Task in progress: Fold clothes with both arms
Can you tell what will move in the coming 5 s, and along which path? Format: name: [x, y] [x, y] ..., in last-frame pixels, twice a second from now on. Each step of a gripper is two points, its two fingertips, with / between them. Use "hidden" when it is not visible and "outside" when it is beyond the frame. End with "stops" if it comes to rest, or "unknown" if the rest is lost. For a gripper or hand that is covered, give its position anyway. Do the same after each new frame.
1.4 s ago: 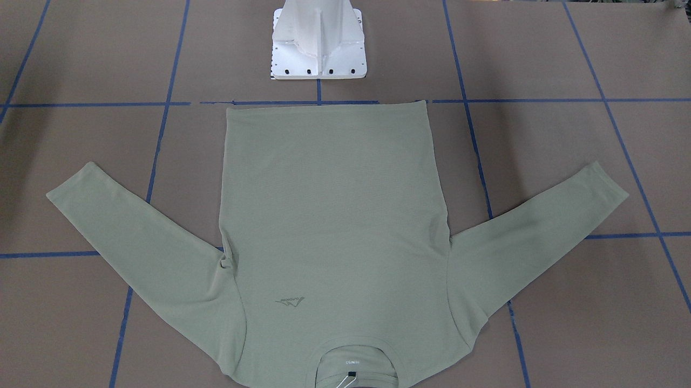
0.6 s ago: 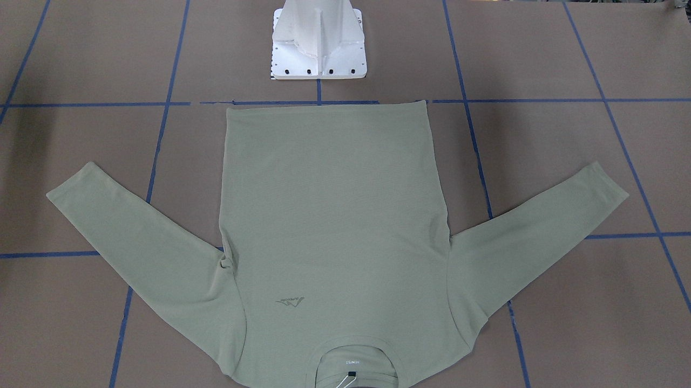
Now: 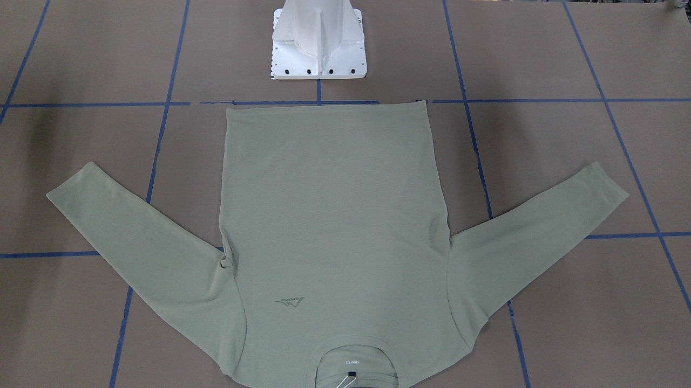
green long-sleeved shirt: [338, 248] [338, 248] [338, 248] [338, 248] [338, 248] [338, 248] [338, 248] [342, 249] [347, 249] [351, 250] [355, 249]
robot's right gripper: outside [68, 180]/[30, 184] [83, 187]/[46, 190] [88, 186]/[53, 189] [85, 183]/[50, 186] [80, 184]/[56, 186] [74, 187]/[72, 187] [90, 192]/[89, 192] [162, 222]/[161, 222] [262, 240]/[260, 240] [374, 200]/[373, 201]

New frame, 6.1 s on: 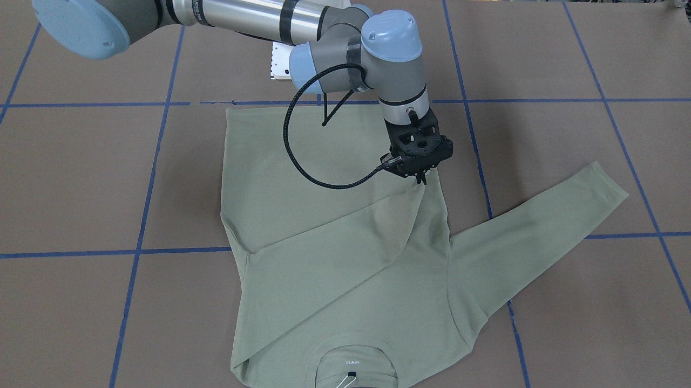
robot's left gripper: outside outside outside outside/[661, 191] [653, 179]/[623, 181] [627, 179]/[599, 185] [625, 177]/[597, 183] [625, 177]/[598, 184] [619, 179]/[597, 184] [608, 183]/[603, 184] [598, 181]/[598, 181]
robot's right gripper: [421, 184]/[420, 184] [452, 169]/[430, 177] [452, 165]/[409, 176] [334, 170]/[289, 171] [200, 164]/[153, 165] [142, 158]/[94, 161] [138, 156]/[90, 159] stops

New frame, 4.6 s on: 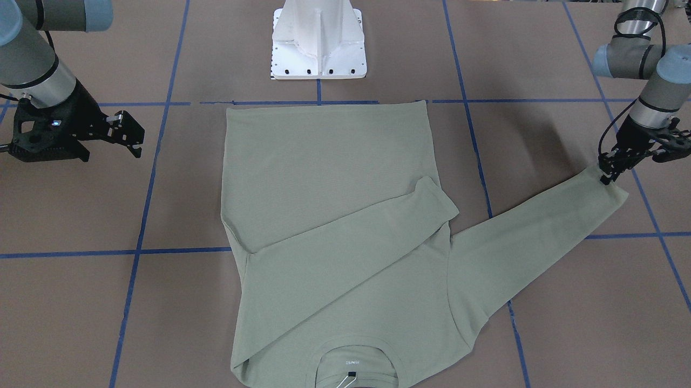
green long-sleeved shirt: [361, 246] [360, 246] [358, 247] [349, 246] [341, 245] stops
robot's left gripper: [605, 183]/[604, 183] [596, 181]/[595, 181] [579, 207]/[578, 207] [516, 239]/[515, 240] [337, 195]/[336, 195] [238, 168]/[236, 168] [227, 169]/[226, 169] [242, 160]/[207, 160] [314, 156]/[273, 153] [402, 144]/[364, 139] [446, 125]/[409, 120]
robot's right gripper: [138, 155]/[90, 158] [131, 155]/[83, 158] [103, 147]/[55, 147] [64, 135]/[15, 133] [49, 133]/[0, 131] [44, 137]/outside [46, 142]/outside [56, 148]/[9, 148] [116, 150]/[74, 151] [209, 135]/[173, 133] [247, 109]/[214, 107]

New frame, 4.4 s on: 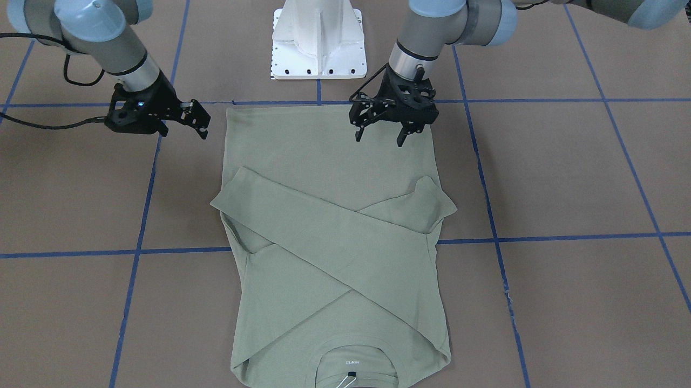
robot's left gripper: [394, 146]/[356, 140] [445, 126]/[408, 121] [445, 122]/[408, 118] [442, 122]/[405, 117] [440, 123]/[403, 118] [440, 124]/[403, 118] [441, 125]/[404, 120] [442, 130]/[405, 125] [434, 124]/[401, 124] [427, 104]/[397, 108] [428, 101]/[399, 106]
robot's right gripper: [202, 138]/[165, 136] [245, 111]/[212, 108] [249, 106]/[217, 104] [246, 111]/[214, 108] [243, 117]/[211, 113] [239, 118]/[217, 116] [241, 117]/[230, 116] [239, 116]/[237, 116] [242, 112]/[240, 112] stops

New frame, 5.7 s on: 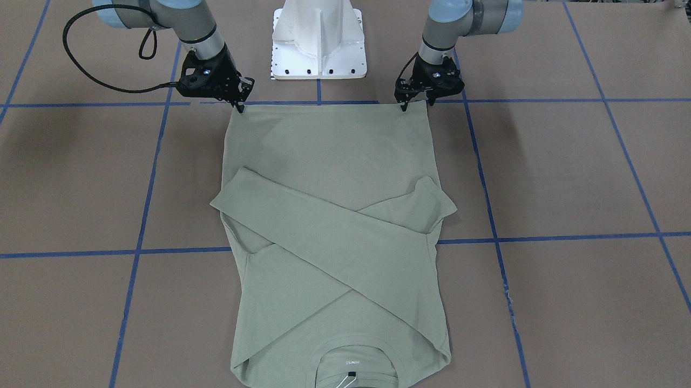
green long-sleeved shirt: [336, 244] [336, 244] [336, 244] [336, 244] [336, 244] [336, 244] [331, 226] [325, 201] [320, 184] [321, 195] [321, 207]
robot's left gripper: [428, 105]/[403, 110] [426, 108]/[407, 112] [427, 112]/[412, 115] [428, 110]/[414, 113] [428, 110]/[414, 113] [425, 111]/[417, 113] [419, 104]/[419, 104] [416, 83]/[416, 83] [411, 38]/[411, 38] [415, 43]/[415, 43] [443, 92]/[442, 92]
robot's right gripper: [241, 112]/[240, 112] [241, 113]/[239, 113] [240, 113]/[239, 113] [240, 113]/[239, 113] [240, 113]/[238, 113] [240, 113]/[238, 113] [233, 111]/[232, 111] [215, 85]/[214, 85] [207, 48]/[205, 47] [202, 63]/[200, 62] [202, 105]/[200, 105]

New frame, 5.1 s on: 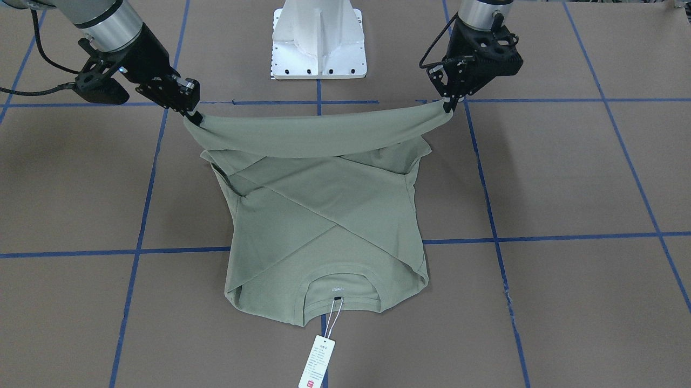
green long-sleeved shirt: [322, 210] [323, 222] [325, 234] [325, 239] stops
robot's left gripper: [448, 110]/[447, 110] [455, 185]/[454, 185] [458, 241]/[457, 241] [456, 264]/[456, 264] [457, 272]/[457, 272] [457, 275]/[457, 275] [461, 274]/[443, 278] [480, 271]/[441, 278] [481, 261]/[441, 265] stops
robot's right gripper: [199, 122]/[198, 122] [197, 210]/[195, 209] [204, 257]/[203, 256] [209, 272]/[207, 271] [205, 280]/[203, 280] [198, 286]/[196, 285] [206, 286]/[194, 281] [226, 271]/[191, 259] [233, 214]/[200, 206] [228, 200]/[196, 192] [232, 193]/[202, 186]

